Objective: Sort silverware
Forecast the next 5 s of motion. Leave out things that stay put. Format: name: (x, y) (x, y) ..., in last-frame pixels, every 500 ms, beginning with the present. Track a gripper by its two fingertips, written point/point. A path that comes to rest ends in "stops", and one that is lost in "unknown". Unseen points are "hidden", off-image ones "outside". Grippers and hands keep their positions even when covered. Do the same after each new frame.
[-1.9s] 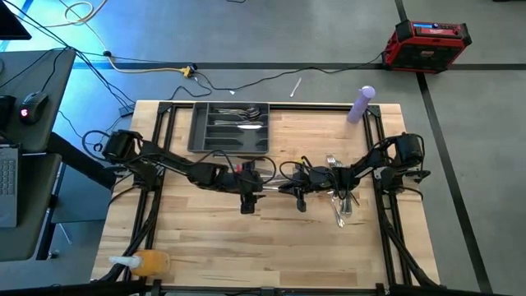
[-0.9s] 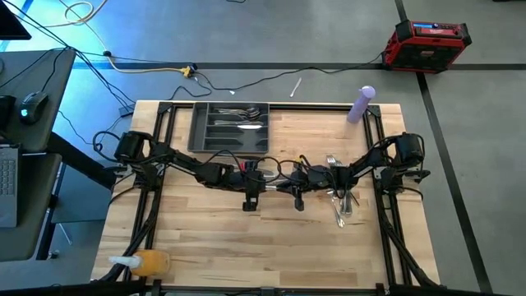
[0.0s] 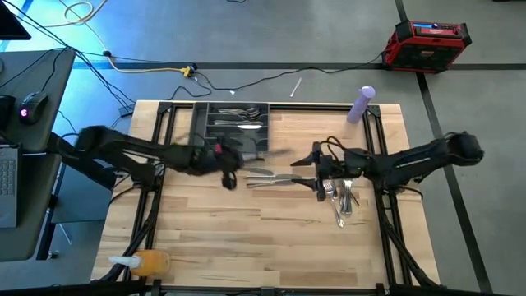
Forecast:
silver table knife: (264, 155) (255, 144) (246, 133) (238, 124) stops
robot's left gripper: (243, 154)/(243, 157) (212, 119)/(212, 122) (210, 118)/(210, 120) (216, 117)/(215, 121) (222, 103)/(223, 108) (239, 146)/(241, 152) (248, 163)/(249, 169) (251, 170)/(252, 175) (259, 187)/(259, 193) stops
robot's right gripper: (292, 180)/(291, 167) (293, 180)/(292, 168) (293, 181)/(292, 168) (293, 181)/(292, 168) (293, 182)/(293, 170) (282, 195)/(281, 185) (280, 193)/(279, 185) (277, 196)/(278, 188) (280, 198)/(281, 191) (269, 196)/(270, 191) (268, 192)/(268, 191)

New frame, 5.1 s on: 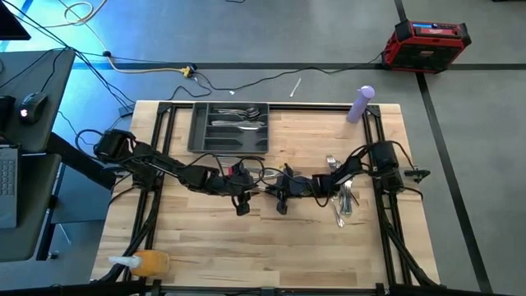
robot's left gripper: (259, 187)/(259, 192) (257, 178)/(258, 184) (257, 176)/(258, 182) (256, 177)/(257, 182) (256, 179)/(257, 185) (256, 180)/(257, 185) (255, 180)/(256, 185) (260, 185)/(261, 191) stops
robot's right gripper: (269, 192)/(269, 191) (269, 184)/(269, 184) (274, 175)/(274, 174) (271, 190)/(271, 187) (273, 200)/(273, 192) (270, 202)/(270, 197) (270, 197)/(270, 197) (267, 191)/(267, 191) (268, 193)/(268, 193) (274, 198)/(275, 190) (269, 196)/(270, 192)

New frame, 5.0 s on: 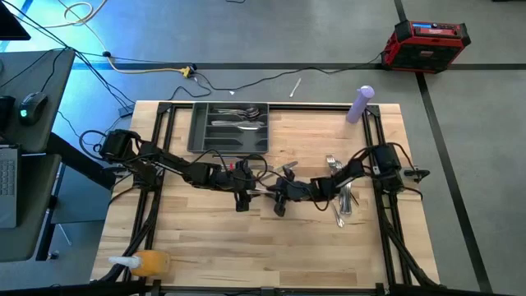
robot's right gripper: (269, 196)/(270, 192) (266, 198)/(266, 197) (263, 190)/(263, 189) (285, 186)/(284, 181) (283, 197)/(282, 191) (275, 196)/(275, 190) (273, 192)/(272, 185) (266, 202)/(264, 194) (266, 200)/(264, 192) (265, 205)/(264, 194) (260, 208)/(259, 201)

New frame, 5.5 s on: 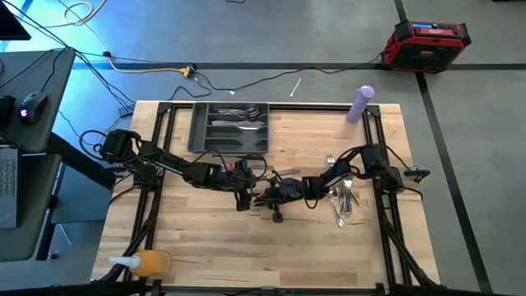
silver table knife: (270, 199) (270, 193) (270, 191) (270, 191) (270, 190) (268, 189) (256, 169) (240, 132) (239, 124) stops
robot's left gripper: (260, 180)/(260, 193) (259, 179)/(260, 191) (256, 186)/(254, 199) (255, 185)/(254, 196) (256, 189)/(255, 191) (254, 188)/(254, 190) (250, 177)/(250, 179) (220, 124)/(220, 126) (213, 116)/(213, 119) (219, 115)/(219, 119) (226, 106)/(227, 114)
robot's right gripper: (258, 204)/(258, 203) (259, 194)/(259, 193) (258, 192)/(258, 191) (258, 192)/(258, 191) (258, 191)/(258, 190) (257, 191)/(257, 185) (273, 168)/(275, 158) (288, 164)/(289, 155) (288, 165)/(289, 156) (288, 165)/(289, 156) (289, 174)/(289, 165)

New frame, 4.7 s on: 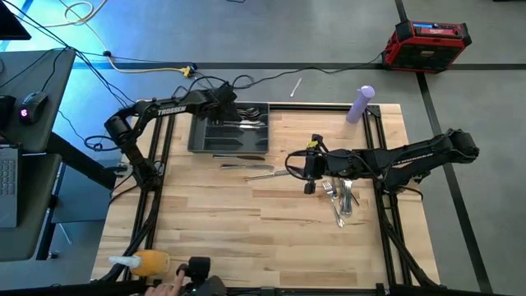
silver table knife: (273, 174) (273, 174) (273, 174) (273, 174) (273, 174) (273, 173) (273, 171) (274, 172) (272, 171) (268, 170) (249, 141)
robot's left gripper: (220, 110)/(220, 117) (234, 122)/(235, 129) (240, 163)/(242, 170) (237, 171)/(239, 177) (237, 171)/(239, 177) (239, 174)/(240, 181) (251, 167)/(252, 179) (258, 170)/(258, 179) (260, 175)/(260, 175) (255, 170)/(255, 170) (230, 134)/(230, 134)
robot's right gripper: (288, 165)/(290, 156) (293, 174)/(292, 165) (284, 175)/(283, 168) (268, 179)/(267, 173) (264, 180)/(263, 176) (264, 176)/(264, 175) (262, 173)/(262, 172) (262, 174)/(262, 173) (262, 174)/(262, 172) (277, 156)/(278, 144) (289, 147)/(290, 138)

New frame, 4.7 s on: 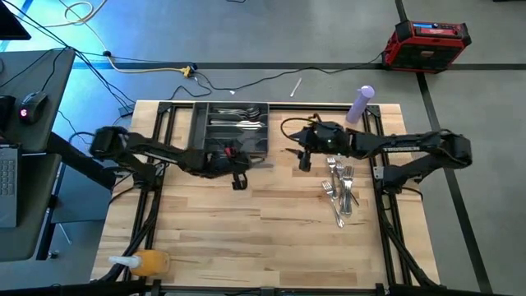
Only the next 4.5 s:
silver table knife: (261, 160) (241, 127) (238, 123) (238, 121) (238, 123) (237, 124) (236, 124) (241, 124) stops
robot's left gripper: (250, 160)/(250, 160) (224, 128)/(224, 128) (220, 123)/(220, 123) (219, 115)/(220, 117) (215, 106)/(218, 112) (212, 120)/(213, 123) (201, 124)/(201, 124) (207, 124)/(207, 124) (214, 117)/(214, 117) (219, 130)/(220, 131)
robot's right gripper: (286, 149)/(288, 138) (289, 147)/(290, 138) (289, 147)/(290, 138) (288, 147)/(290, 138) (288, 149)/(290, 140) (288, 151)/(289, 142) (287, 151)/(289, 142) (287, 151)/(289, 142) (287, 151)/(289, 142) (279, 166)/(278, 157)

